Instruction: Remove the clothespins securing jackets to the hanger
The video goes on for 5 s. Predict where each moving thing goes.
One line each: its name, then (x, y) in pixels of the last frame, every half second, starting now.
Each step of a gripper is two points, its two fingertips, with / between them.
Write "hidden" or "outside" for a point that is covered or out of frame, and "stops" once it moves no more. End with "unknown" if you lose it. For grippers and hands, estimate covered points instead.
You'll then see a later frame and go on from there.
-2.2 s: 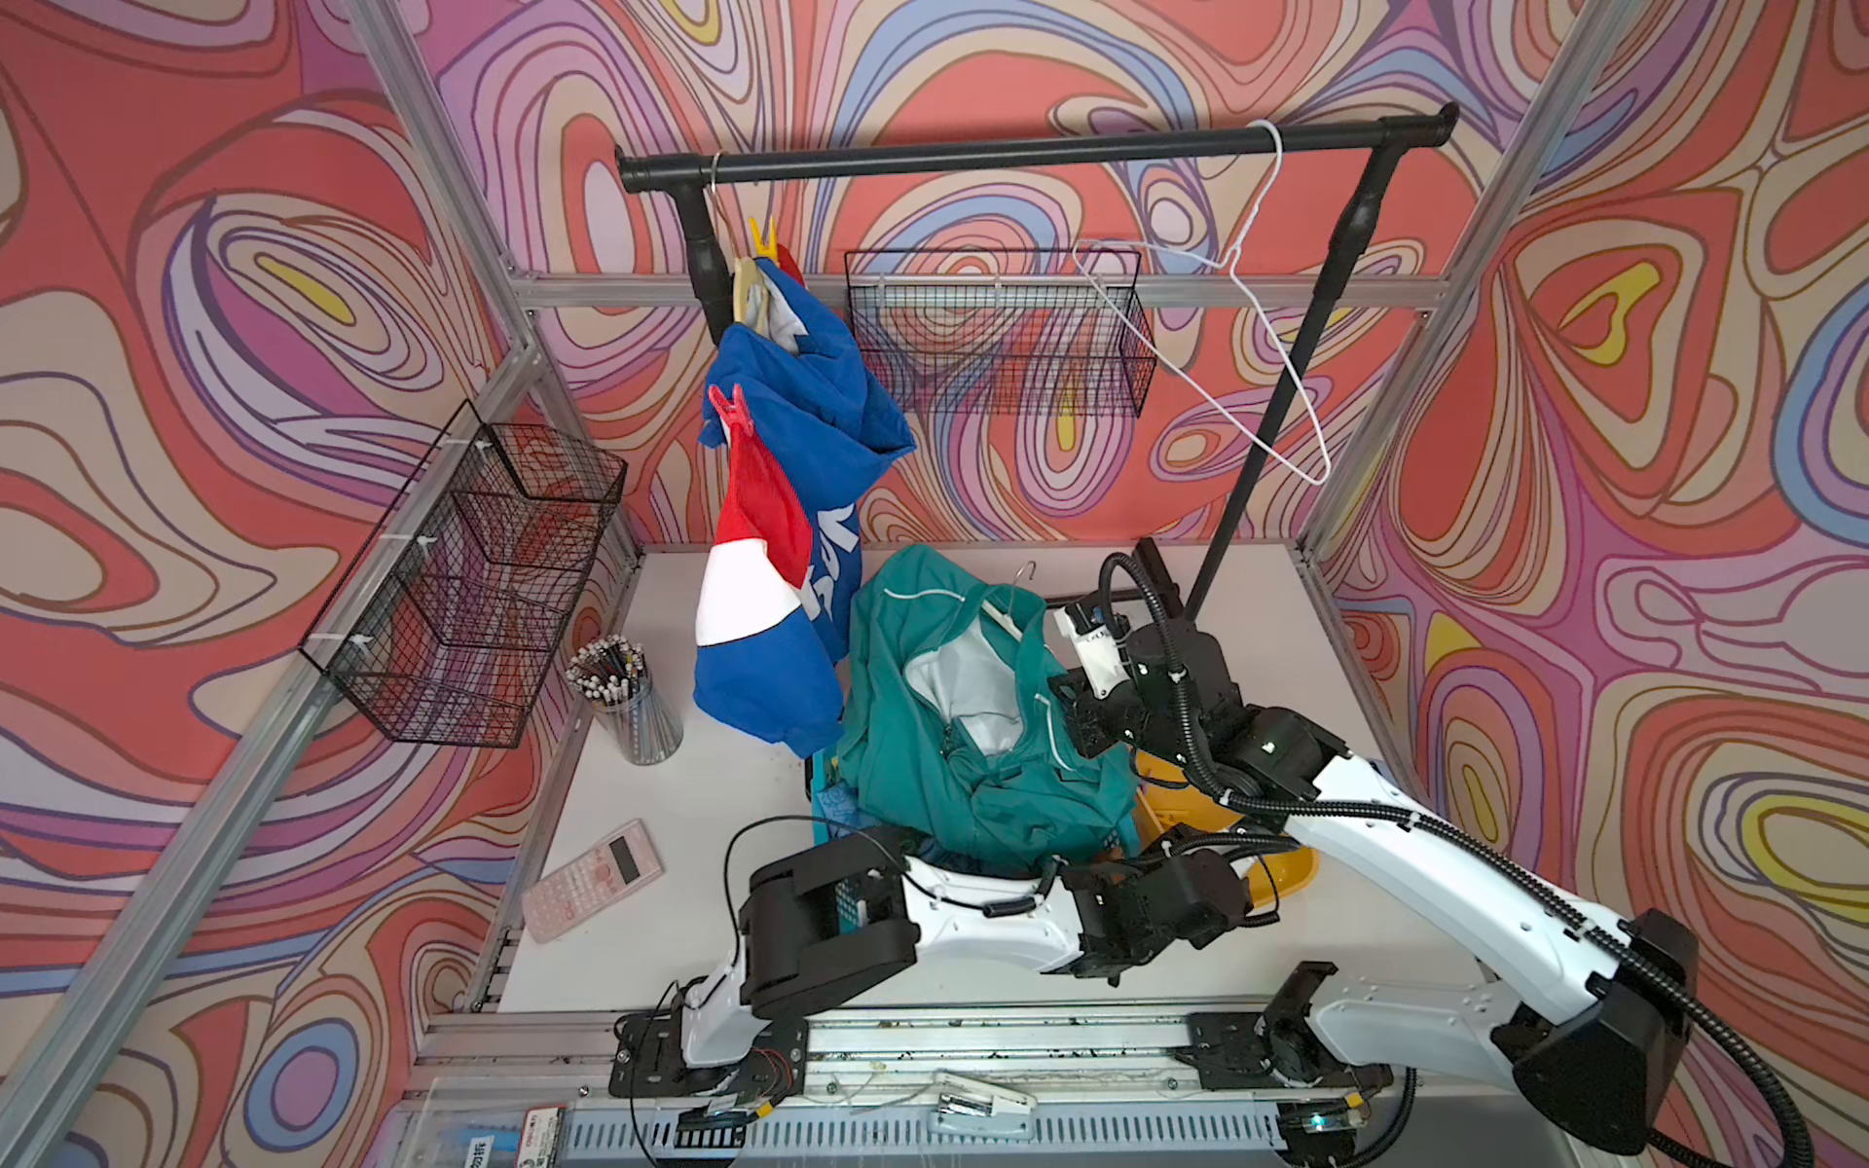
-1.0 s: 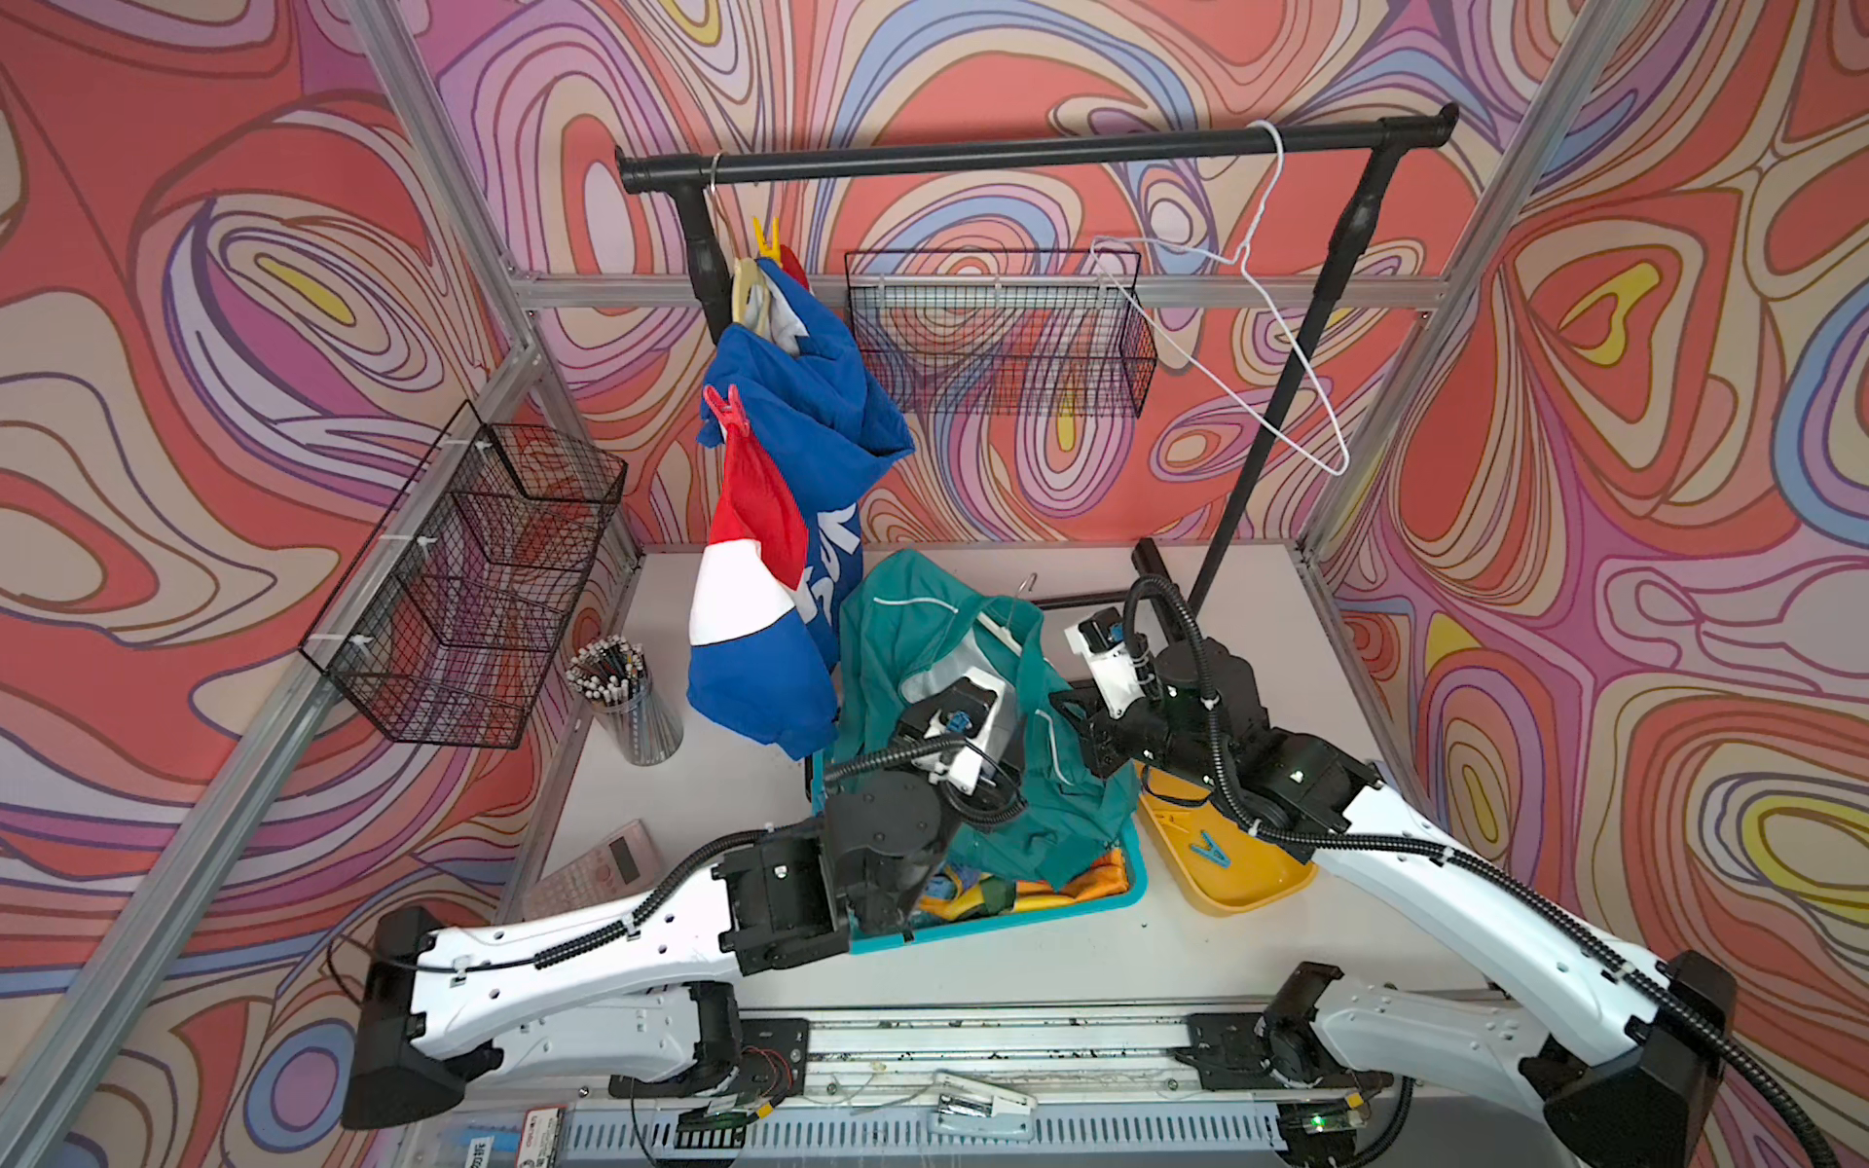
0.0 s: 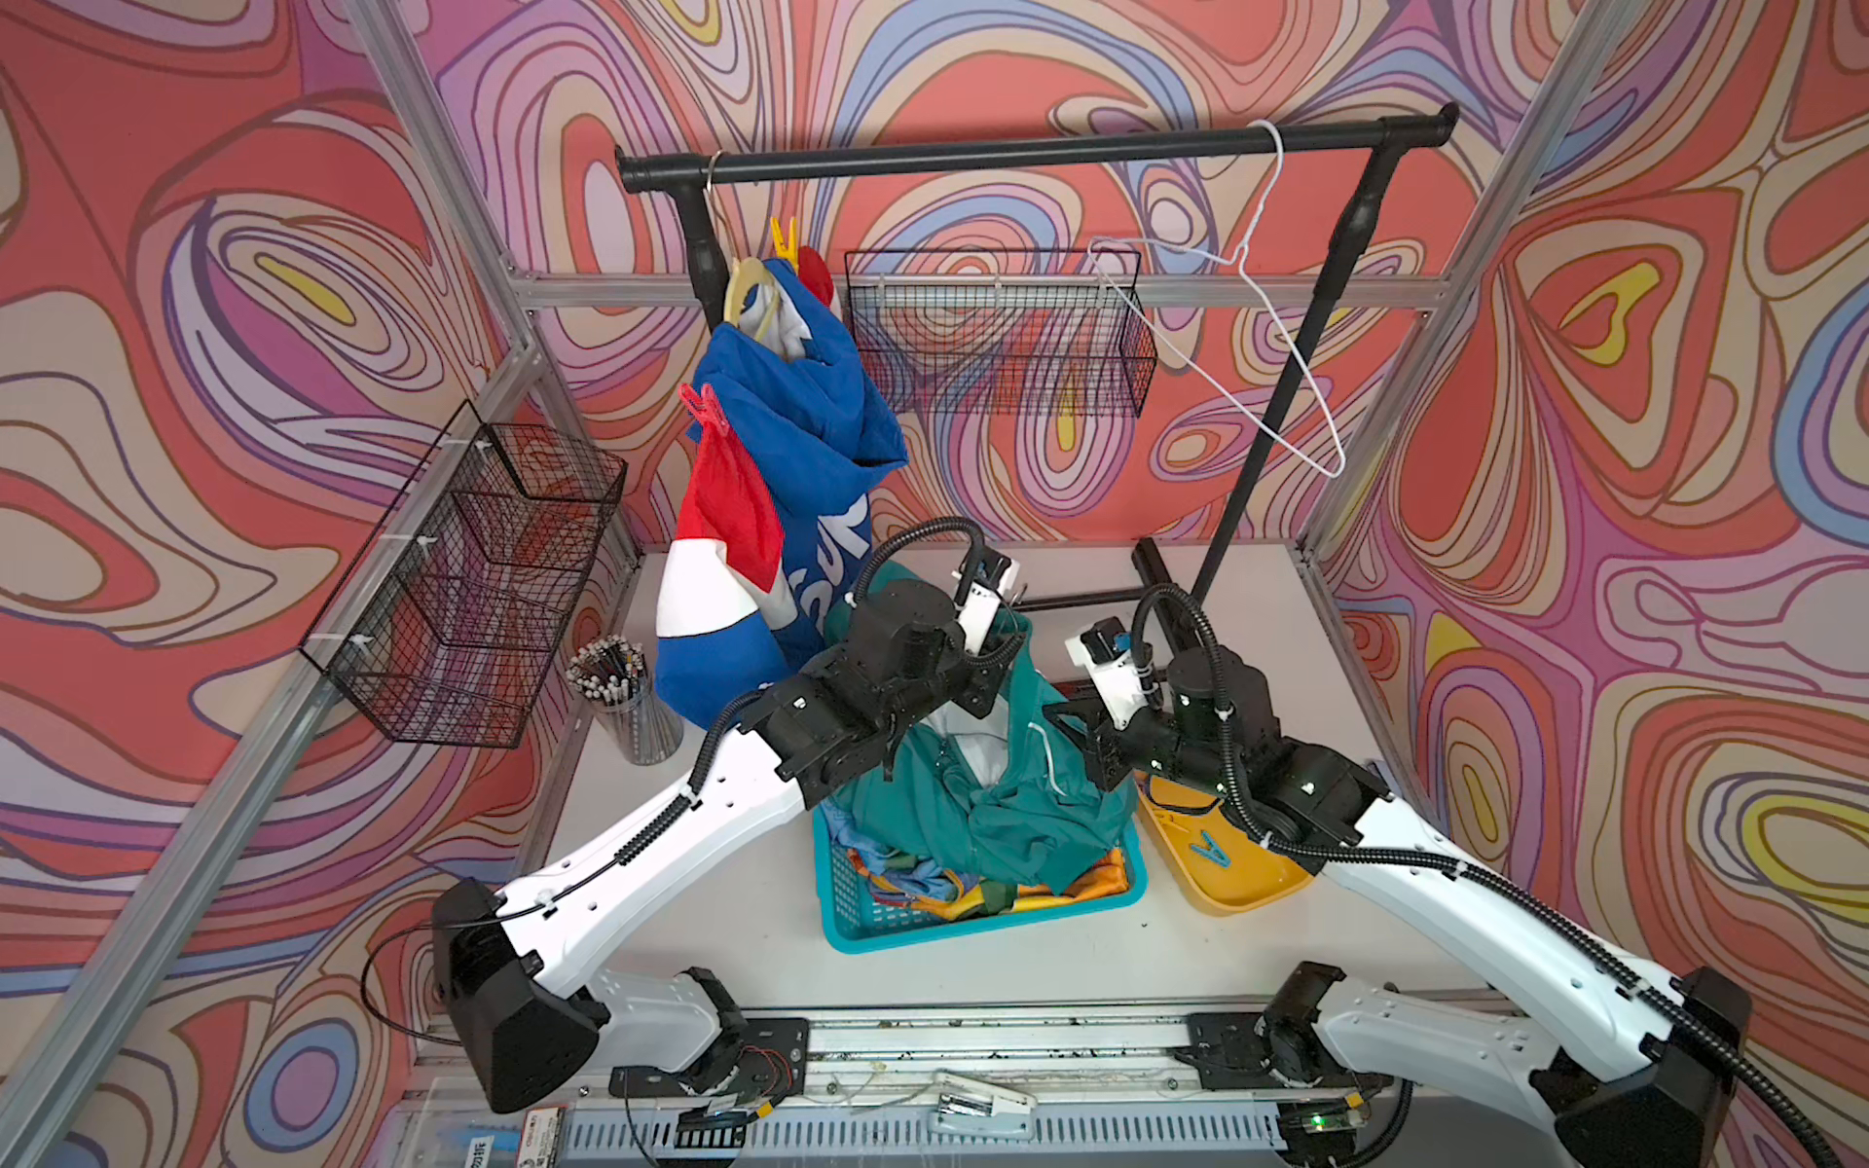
cream plastic hanger: (970, 654) (970, 654) (967, 659) (962, 667) (955, 675) (947, 680) (933, 681) (921, 676) (917, 670) stops
robot's left gripper: (991, 619)/(1022, 639) (1006, 630)/(1007, 631) (994, 626)/(996, 627) (981, 631)/(983, 632) (966, 636)/(968, 637) (952, 642)/(954, 643) (931, 648)/(933, 649) (918, 646)/(920, 647) stops
robot's right gripper: (1046, 708)/(1046, 708) (1045, 711)/(1045, 711) (1051, 719)/(1084, 690) (1081, 736)/(1107, 714) (1096, 742)/(1099, 740) (1103, 735)/(1103, 735) (1099, 735)/(1099, 735) (1080, 743)/(1080, 743) (1080, 759)/(1102, 745) (1099, 750)/(1132, 726) (1073, 756)/(1094, 739)

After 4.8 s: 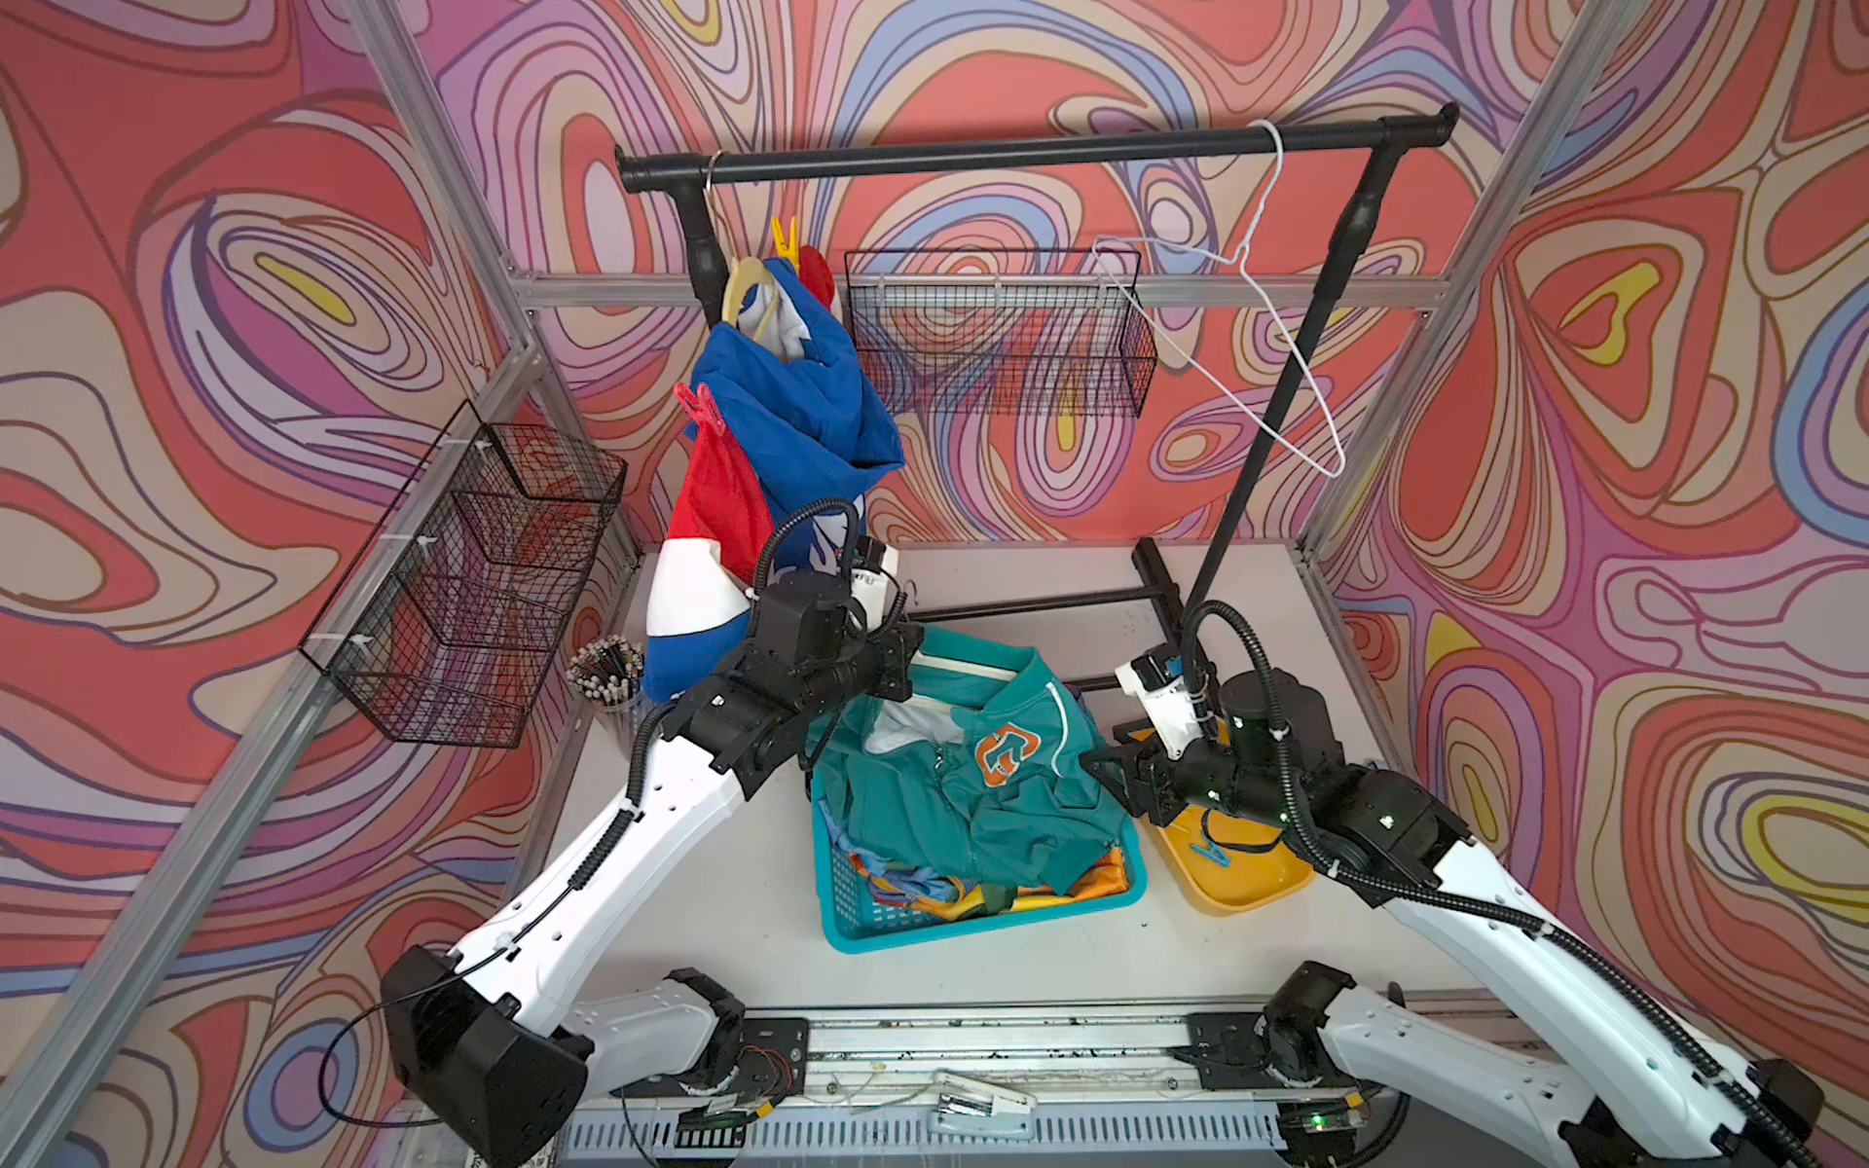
cream plastic hanger: (917, 660) (923, 660) (934, 663) (958, 657) (979, 676) (986, 692) (997, 699) (1010, 696) (1025, 681) stops
blue, red and white jacket: (765, 485) (765, 485) (762, 485) (780, 496) (776, 492) (774, 490) (774, 488) (774, 488) (786, 499) (793, 507) (799, 508)
robot's left gripper: (919, 633)/(921, 633) (923, 630)/(925, 630) (912, 635)/(914, 636) (910, 607)/(912, 607) (945, 616)/(946, 616) (951, 625)/(953, 625) (962, 637)/(964, 637) (971, 635)/(977, 636) (913, 567)/(964, 575) (959, 575)/(993, 580) (961, 561)/(979, 565)
robot's right gripper: (1082, 759)/(1111, 736) (1087, 748)/(1087, 748) (1100, 748)/(1100, 748) (1077, 792)/(1077, 792) (1036, 819)/(1061, 798) (1085, 758)/(1118, 734) (1089, 737)/(1115, 717) (1091, 734)/(1091, 734) (1121, 728)/(1121, 728) (1120, 723)/(1120, 723) (1099, 727)/(1099, 727)

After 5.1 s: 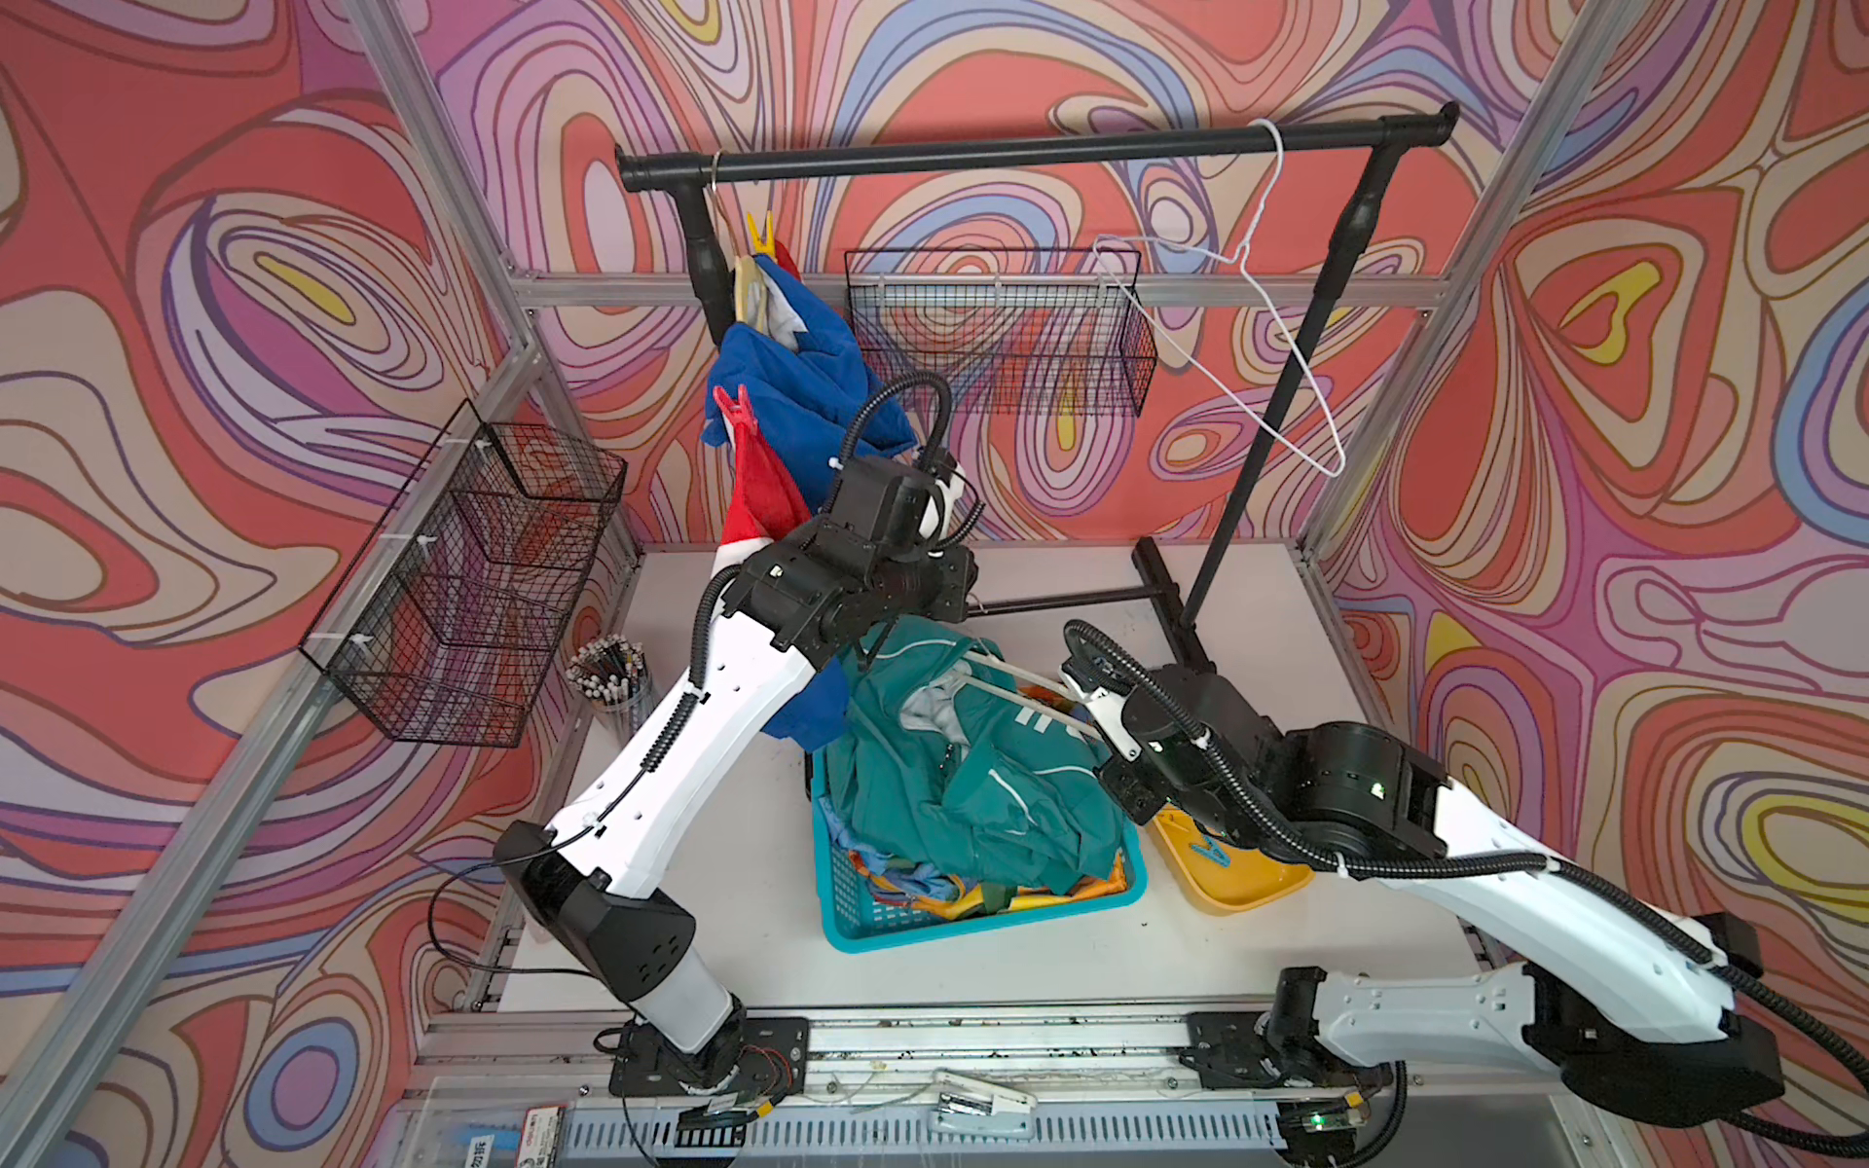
cream plastic hanger: (1022, 683) (1028, 686) (1030, 686) (1032, 689) (1034, 695) (1027, 702) (1020, 709) (1013, 715) (1014, 727) (1041, 696) (1079, 625)
blue, red and white jacket: (800, 508) (791, 505) (788, 505) (785, 505) (783, 505) (776, 502) (769, 499) stops
red clothespin: (736, 412) (721, 412) (718, 410) (715, 409) (712, 409) (703, 406) (693, 403) (683, 400) stops
robot's left gripper: (955, 569)/(976, 573) (942, 587)/(964, 591) (942, 584)/(966, 587) (948, 589)/(970, 591) (950, 595)/(961, 596) (955, 599)/(961, 599) (943, 622)/(944, 622) (931, 642)/(933, 642) (885, 659)/(929, 637) (855, 641)/(916, 613) (847, 668)/(911, 646)
robot's right gripper: (1100, 724)/(1100, 724) (1101, 719)/(1101, 719) (1104, 715)/(1104, 715) (1099, 718)/(1099, 718) (1096, 719)/(1096, 719) (1096, 717)/(1096, 717) (1086, 715)/(1086, 715) (1065, 734)/(1065, 734) (1056, 764)/(1056, 764) (1086, 747)/(1086, 747) (1152, 713)/(1152, 713)

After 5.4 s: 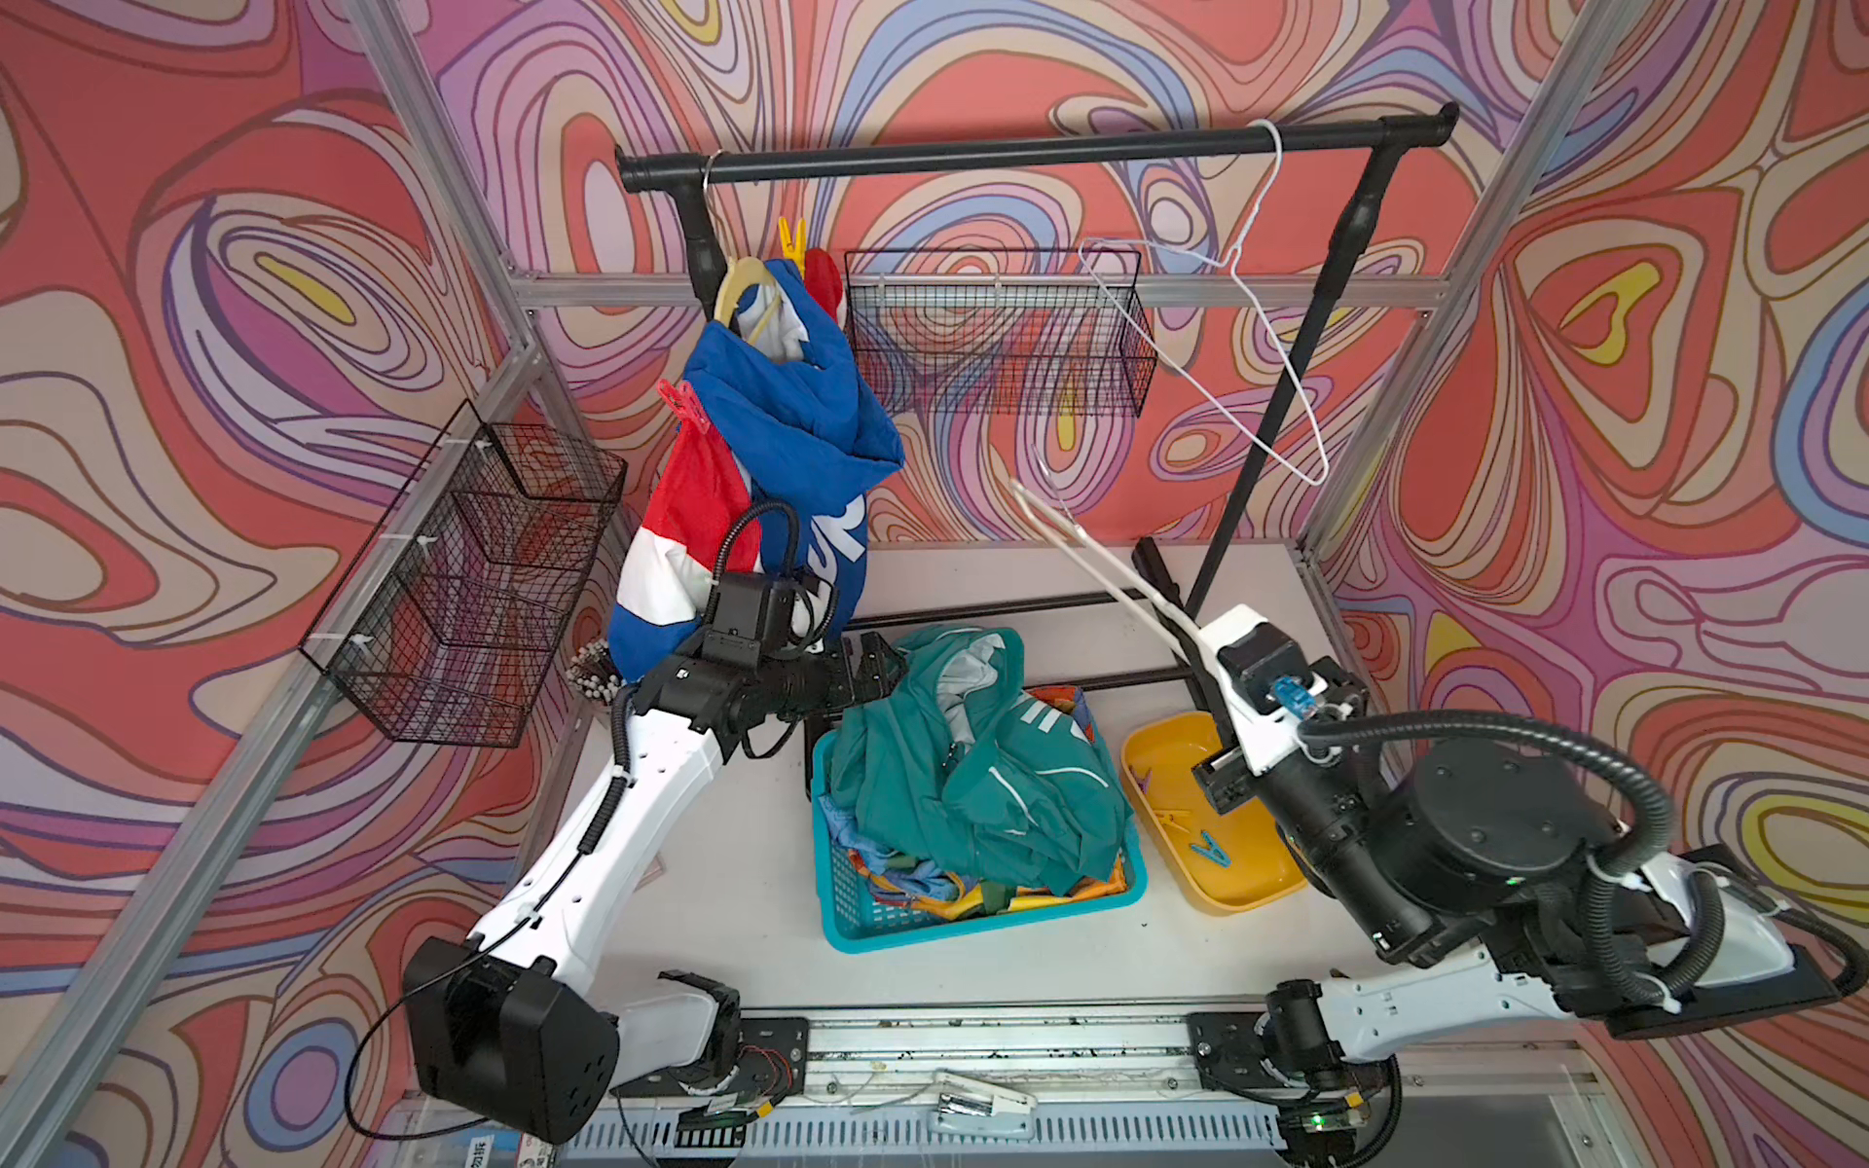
cream plastic hanger: (1110, 569) (1162, 450) (1145, 394) (1107, 406) (1114, 376) (1142, 324) (1146, 307) (1149, 290) stops
robot's left gripper: (841, 685)/(905, 667) (867, 682)/(933, 671) (881, 678)/(947, 669) (880, 677)/(947, 669) (883, 672)/(949, 664) (885, 671)/(951, 663) (886, 678)/(952, 670) (887, 680)/(952, 671) (884, 685)/(949, 677) (880, 683)/(946, 676) (909, 678)/(965, 676)
robot's right gripper: (1189, 637)/(1189, 637) (1252, 536)/(1252, 536) (1215, 470)/(1215, 470) (1147, 426)/(1147, 426) (1173, 413)/(1173, 413) (1194, 361)/(1194, 361) (1183, 332)/(1183, 332) (1219, 289)/(1219, 289) (1185, 363)/(1185, 363) (1116, 522)/(1170, 507) (1059, 730)/(1122, 706)

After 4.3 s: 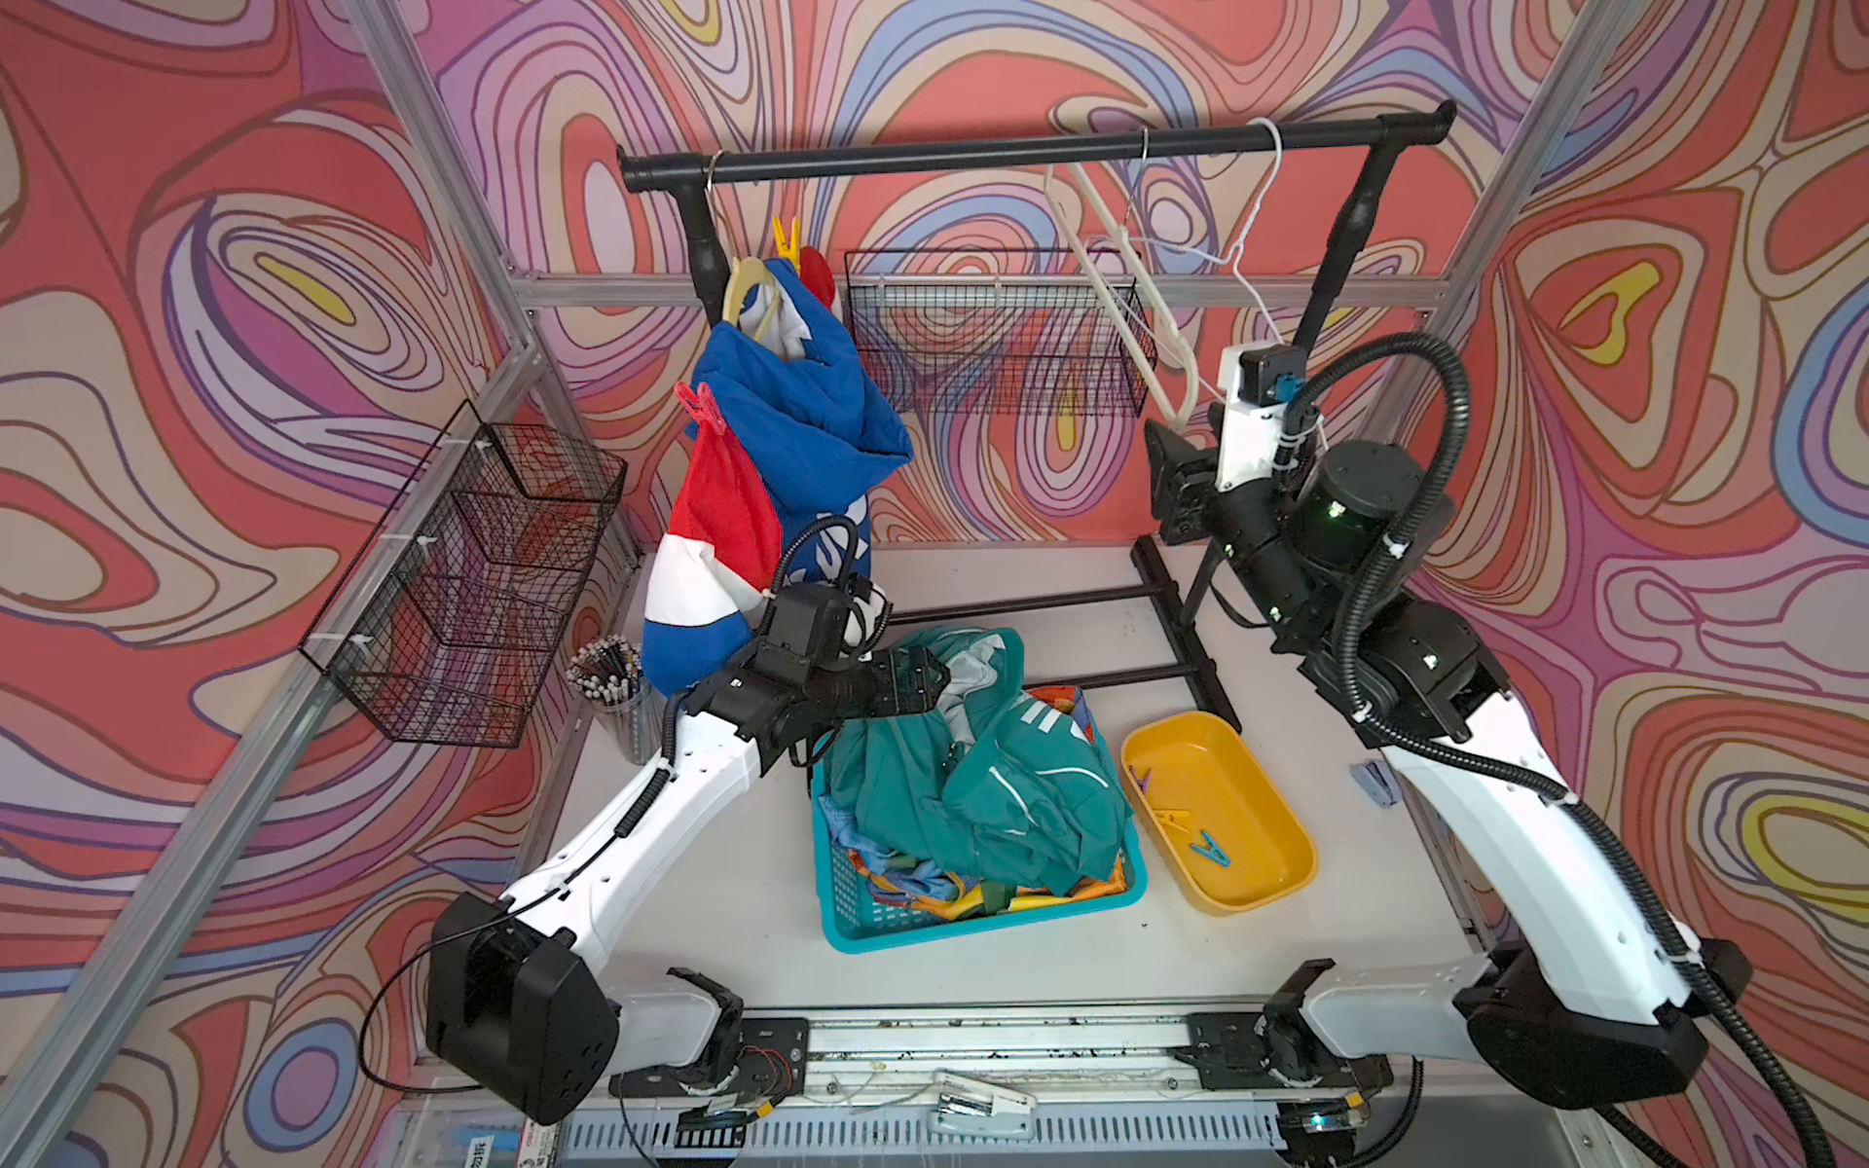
green jacket: (967, 768) (967, 768) (961, 772) (966, 783) (970, 794) (970, 794) (970, 794) (968, 797) (963, 815) stops
robot's left gripper: (883, 684)/(948, 676) (894, 681)/(959, 677) (956, 674)/(957, 674) (1010, 775)/(1012, 776) (969, 854)/(970, 855) (923, 769)/(993, 788) (844, 706)/(929, 716) (875, 707)/(933, 712) (935, 804)/(937, 805) (919, 821)/(921, 821) (888, 782)/(934, 786)
robot's right gripper: (1148, 424)/(1203, 411) (1059, 658)/(1125, 632) (1063, 776)/(1118, 760) (1064, 765)/(1089, 759) (1059, 776)/(1074, 774) (1057, 774)/(1074, 772) (1043, 780)/(1061, 775) (1026, 789)/(1043, 783) (1026, 782)/(1042, 778) (1016, 786)/(1036, 783) (1006, 778)/(1063, 769)

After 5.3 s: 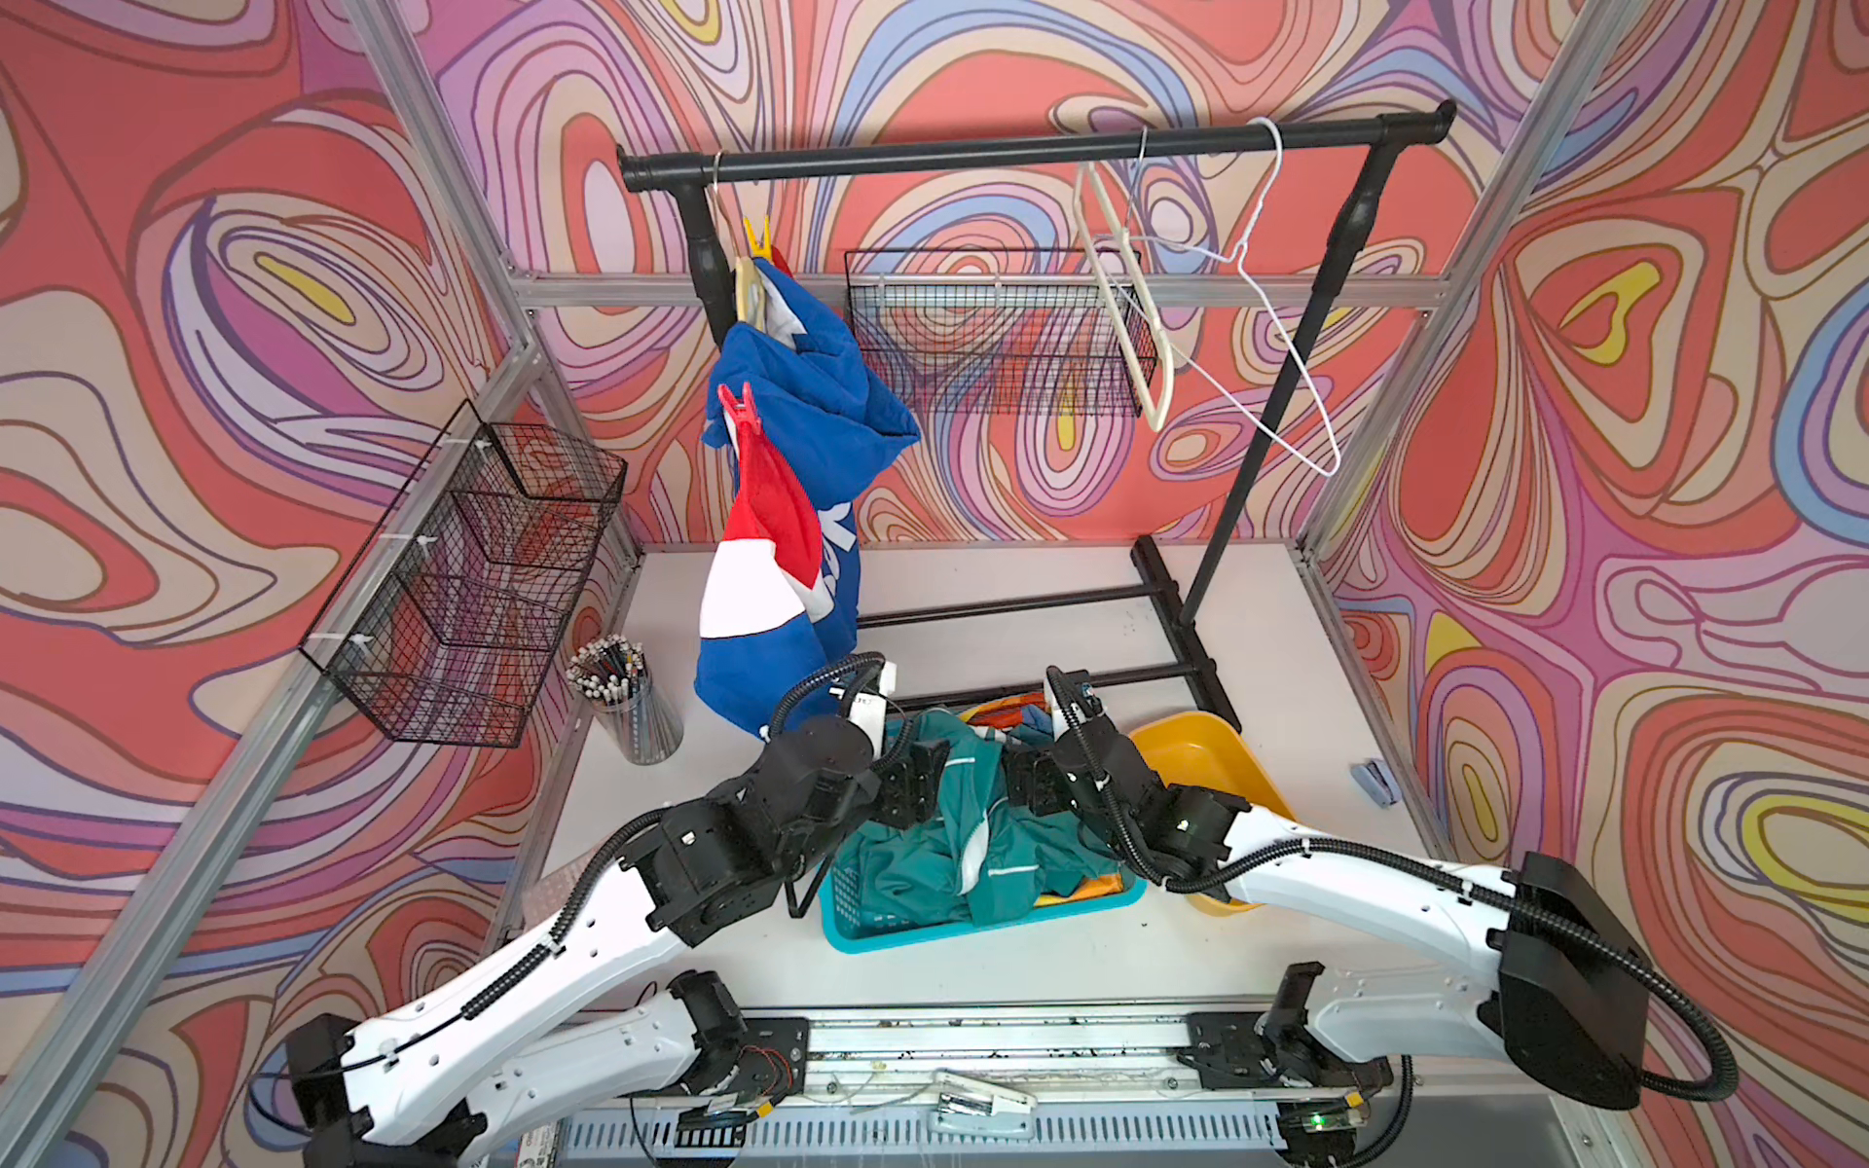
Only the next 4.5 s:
blue, red and white jacket: (797, 502) (803, 502) (806, 502) (806, 504) (806, 505) (821, 505) (843, 496) (846, 466) (856, 514) (876, 589)
wooden hanger: (751, 315) (751, 315) (751, 315) (752, 315) (753, 315) (778, 314) (816, 300) (828, 260) (850, 304) (885, 382)
red clothespin: (739, 412) (751, 412) (756, 412) (758, 410) (759, 409) (772, 408) (785, 390) (788, 354) (787, 400) (792, 474)
yellow clothespin: (759, 237) (751, 237) (745, 237) (746, 237) (748, 237) (781, 238) (834, 227) (855, 194) (891, 239) (948, 316)
robot's left gripper: (889, 732)/(948, 746) (890, 643)/(956, 667) (771, 576)/(854, 592) (719, 525)/(821, 539) (745, 503)/(822, 514) (788, 509)/(792, 510) (787, 501)/(793, 502) (791, 451)/(797, 452) (788, 517)/(794, 519) (805, 599)/(810, 601)
robot's right gripper: (1000, 749)/(1063, 736) (1003, 699)/(1067, 688) (1014, 705)/(1080, 693) (1008, 715)/(1075, 700) (1006, 715)/(1075, 697) (1009, 716)/(1078, 698) (1009, 720)/(1077, 702) (1010, 723)/(1079, 704) (1017, 710)/(1089, 690) (1052, 672)/(1126, 660)

